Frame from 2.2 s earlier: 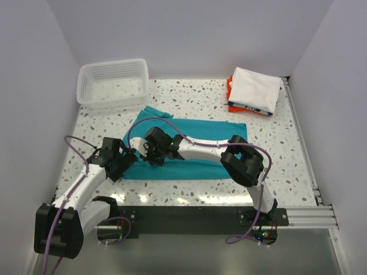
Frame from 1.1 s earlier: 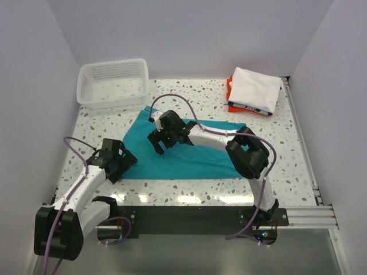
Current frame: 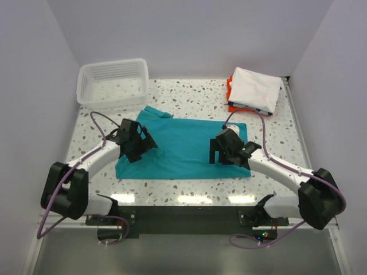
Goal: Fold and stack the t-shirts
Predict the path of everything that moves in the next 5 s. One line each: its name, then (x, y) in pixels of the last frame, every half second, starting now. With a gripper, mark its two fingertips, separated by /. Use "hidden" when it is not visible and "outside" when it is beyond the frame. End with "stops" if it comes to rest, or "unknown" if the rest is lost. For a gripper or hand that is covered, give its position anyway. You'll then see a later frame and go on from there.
teal t-shirt: (181, 147) (180, 144) (178, 152) (177, 157) stops
robot's left gripper: (142, 157)/(157, 147) (140, 157)/(155, 146) (131, 172)/(146, 161) (125, 147)/(140, 135) (129, 128)/(140, 120) (148, 127)/(158, 121) (156, 123)/(160, 120) (161, 118)/(161, 118) (155, 113)/(163, 110) (149, 114)/(155, 112) (148, 114)/(152, 112)
robot's right gripper: (212, 159)/(231, 159) (212, 153)/(230, 156) (211, 165)/(229, 168) (212, 149)/(230, 153) (213, 151)/(231, 154) (214, 152)/(233, 154) (216, 151)/(235, 153) (219, 151)/(239, 153) stops

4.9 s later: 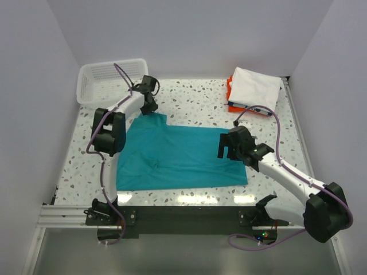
teal t-shirt: (178, 155) (178, 155) (178, 156) (178, 156) (178, 158) (179, 160) (179, 163) (181, 165) stops
robot's left gripper: (148, 113)/(153, 111) (150, 113)/(150, 113) (150, 116)/(150, 116) (149, 118)/(149, 118) (146, 121)/(146, 121) (138, 128)/(138, 128) (134, 148)/(134, 148) (131, 161)/(131, 161) (137, 171)/(137, 171) (138, 177)/(141, 175) (131, 179)/(151, 171)
robot's right gripper: (220, 152)/(240, 154) (224, 142)/(244, 145) (230, 123)/(243, 126) (234, 128)/(240, 129) (237, 129)/(238, 129) (237, 126)/(237, 126) (237, 127)/(238, 128) (237, 129)/(237, 129) (240, 136)/(241, 136) (242, 142)/(243, 142) (235, 145)/(254, 148)

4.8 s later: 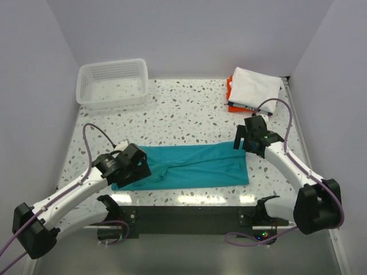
teal t-shirt: (181, 167) (181, 167) (181, 165) (181, 165) (180, 165) (180, 166) (179, 166) (181, 163) (186, 159) (192, 159) (193, 153)
robot's left gripper: (129, 182)/(148, 174) (137, 168)/(154, 160) (138, 165)/(156, 157) (138, 165)/(155, 157) (138, 166)/(155, 157) (138, 165)/(154, 156) (135, 168)/(152, 159) (135, 168)/(152, 160) (148, 145)/(164, 137) (174, 121)/(190, 115) (189, 109)/(204, 103)
robot's right gripper: (238, 146)/(258, 150) (211, 151)/(228, 150) (178, 169)/(193, 161) (159, 178)/(172, 174) (163, 171)/(165, 171) (167, 175)/(168, 175) (160, 171)/(179, 166) (204, 146)/(223, 147) (205, 153)/(222, 155) (194, 189)/(211, 186) (182, 192)/(199, 185)

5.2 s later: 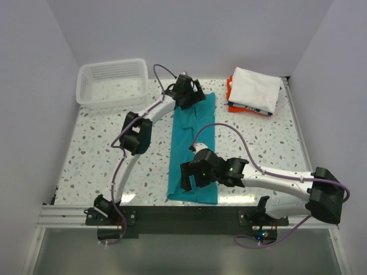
robot's left gripper: (191, 106)/(205, 99) (189, 102)/(203, 95) (148, 129)/(166, 123) (133, 158)/(151, 151) (132, 162)/(150, 154) (132, 162)/(150, 154) (133, 162)/(150, 154) (142, 161)/(160, 155) (150, 162)/(168, 157) (154, 193)/(172, 191) (164, 203)/(174, 202)
robot's right gripper: (181, 187)/(199, 180) (184, 181)/(201, 175) (182, 186)/(193, 181) (181, 185)/(189, 181) (186, 184)/(189, 182) (184, 183)/(184, 183) (180, 184)/(180, 184) (196, 192)/(196, 192) (194, 193)/(205, 193) (203, 186)/(222, 187) (209, 203)/(225, 205)

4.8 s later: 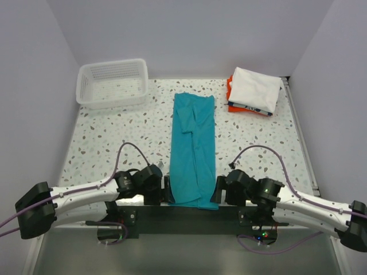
teal t-shirt: (193, 151) (193, 151) (193, 151) (194, 145) (194, 135) (193, 131) stops
robot's left gripper: (160, 203)/(174, 201) (168, 202)/(174, 201) (172, 203)/(172, 203) (181, 184)/(181, 184) (181, 157)/(181, 157) (178, 139)/(178, 139) (178, 137)/(178, 137) (177, 135)/(178, 135) (170, 131)/(186, 126) (144, 141)/(161, 135) (135, 154)/(152, 147)
robot's right gripper: (211, 201)/(227, 203) (206, 203)/(216, 205) (211, 207)/(211, 207) (206, 190)/(206, 190) (204, 160)/(204, 160) (207, 146)/(208, 146) (207, 138)/(208, 138) (208, 138)/(208, 138) (198, 125)/(214, 130) (179, 148)/(195, 145) (171, 146)/(187, 143)

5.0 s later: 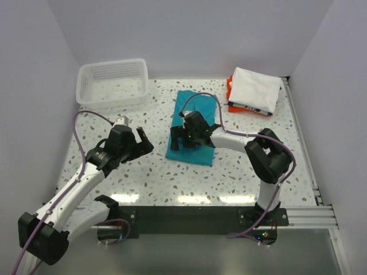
teal t-shirt: (192, 128) (194, 119) (194, 118) (194, 117) (194, 117) (194, 116) (194, 116) (194, 117) (193, 119) (191, 122) (189, 139)
robot's left gripper: (135, 154)/(152, 147) (136, 156)/(154, 149) (143, 156)/(161, 149) (149, 153)/(166, 147) (150, 150)/(167, 144) (161, 141)/(173, 137) (166, 142)/(168, 141) (167, 143)/(167, 143) (166, 145)/(166, 145) (165, 147)/(165, 147) (156, 163)/(156, 163)
robot's right gripper: (172, 148)/(188, 144) (174, 121)/(191, 120) (177, 120)/(193, 118) (165, 120)/(178, 119) (166, 107)/(179, 106) (198, 114)/(215, 114) (211, 138)/(229, 140) (208, 152)/(221, 153) (206, 154)/(212, 155) (204, 156)/(204, 157) (207, 168)/(207, 168)

